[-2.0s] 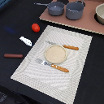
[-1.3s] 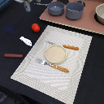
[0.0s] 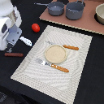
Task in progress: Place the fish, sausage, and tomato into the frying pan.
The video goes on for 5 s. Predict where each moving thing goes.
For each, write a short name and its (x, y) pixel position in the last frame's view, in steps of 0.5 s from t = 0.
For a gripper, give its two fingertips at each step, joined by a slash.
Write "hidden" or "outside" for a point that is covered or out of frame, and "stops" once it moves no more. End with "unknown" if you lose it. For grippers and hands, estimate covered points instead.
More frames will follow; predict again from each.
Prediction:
brown sausage: (14, 55) (14, 55) (14, 55) (14, 55) (13, 56) (24, 41) (35, 26) (41, 14) (46, 7) (51, 0) (54, 2)
gripper: (9, 47)/(17, 36) (8, 53)/(16, 42) (9, 57)/(16, 46) (10, 58)/(16, 48) (11, 56)/(13, 53) (21, 48)/(22, 45) (32, 28)/(33, 26) (43, 9)/(42, 7) (50, 1)/outside outside (55, 2)/(53, 1)

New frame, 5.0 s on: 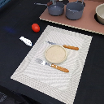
brown sausage: (54, 2) (56, 6) (57, 9) stops
white toy fish: (26, 41) (26, 41) (26, 41) (26, 41) (26, 41) (26, 41) (26, 41) (26, 41) (26, 41) (26, 41) (28, 39)
gripper: (55, 2)/(53, 1) outside outside (53, 2)/outside (46, 16)/(43, 8) (39, 20)/(41, 12) (31, 28)/(37, 19) (26, 36)/(35, 28) (23, 41)/(32, 33) (22, 46)/(31, 38) (23, 45)/(31, 39)

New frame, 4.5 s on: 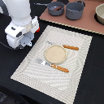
white toy fish: (26, 41) (28, 39) (29, 38) (32, 32) (42, 14) (50, 3) (53, 3) (54, 5) (56, 7) (56, 9) (56, 9)
gripper: (22, 46)/(31, 38) (23, 45)/(31, 39) (26, 43)/(29, 40) (32, 35)/(35, 32) (42, 17)/(45, 14) (51, 2)/outside outside (59, 0)/outside (58, 2)/outside outside outside

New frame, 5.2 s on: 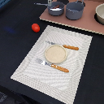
red tomato: (36, 28) (36, 28) (36, 28) (36, 28) (36, 28) (36, 28) (36, 28) (36, 28) (39, 22) (45, 8) (50, 2)
gripper: (50, 3)/outside (44, 12)/(48, 5) (40, 13)/(49, 8) (34, 20)/(44, 15) (30, 22)/(41, 19) (30, 25)/(42, 22) (30, 29)/(41, 26) (31, 30)/(40, 27) (35, 26)/(41, 24) (40, 13)/(47, 10) outside

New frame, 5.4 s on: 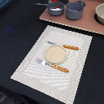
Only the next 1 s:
red tomato: (54, 0) (54, 6) (53, 7)
gripper: (51, 0)/outside (50, 3)/outside outside

